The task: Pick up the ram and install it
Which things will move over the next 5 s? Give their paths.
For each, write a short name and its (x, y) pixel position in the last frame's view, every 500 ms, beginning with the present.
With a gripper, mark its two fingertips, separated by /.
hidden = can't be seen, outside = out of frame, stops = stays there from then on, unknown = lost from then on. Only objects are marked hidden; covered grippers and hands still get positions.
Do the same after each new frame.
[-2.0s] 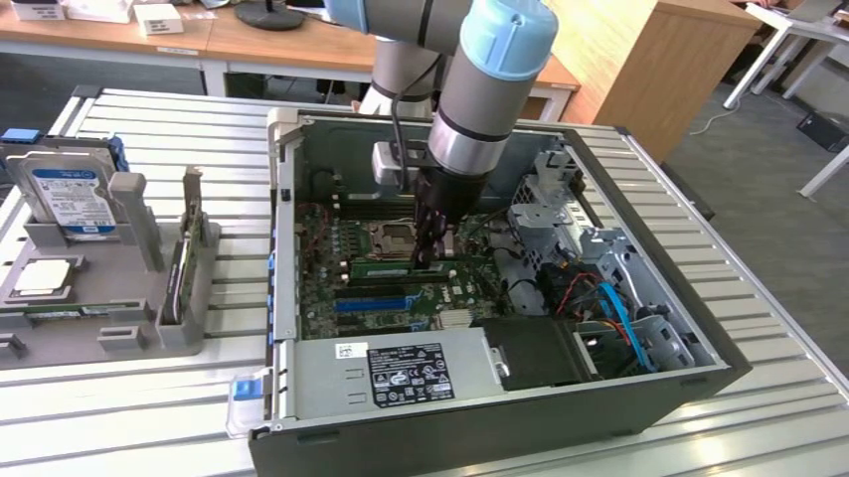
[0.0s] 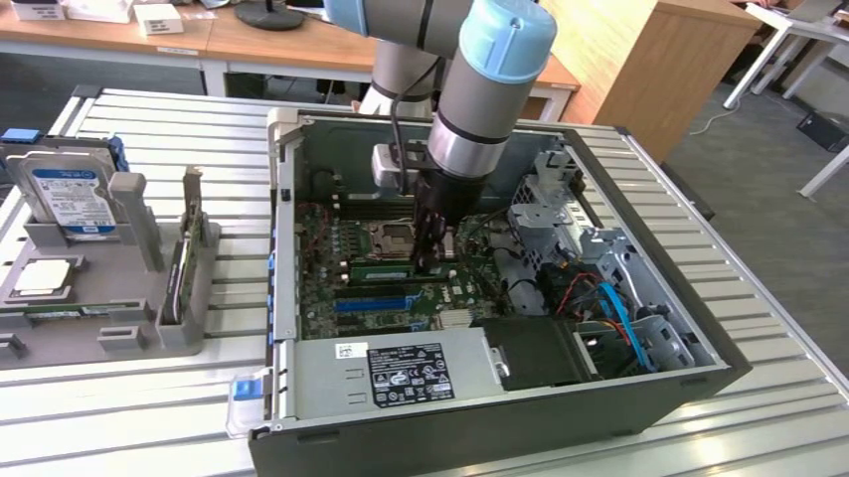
black robot gripper: (422, 274)/(422, 269) (423, 272)/(422, 264) (424, 270)/(422, 260) (425, 268)/(423, 255) (426, 265)/(423, 250) (427, 262)/(424, 245) (428, 257)/(425, 240) stops

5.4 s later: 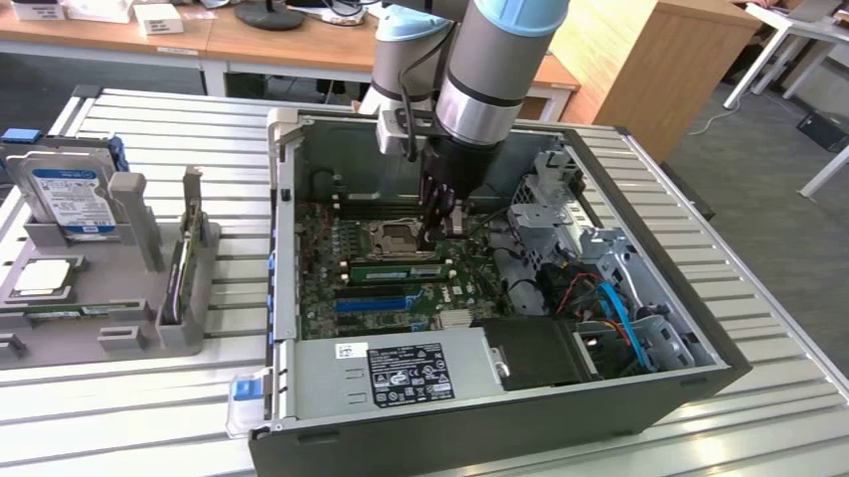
black robot gripper: (427, 250)/(427, 245) (429, 250)/(429, 245) (431, 250)/(431, 245) (433, 250)/(433, 245) (435, 250)/(435, 245) (438, 250)/(438, 245) (443, 250)/(443, 245) (449, 250)/(449, 245) (454, 250)/(454, 245) stops

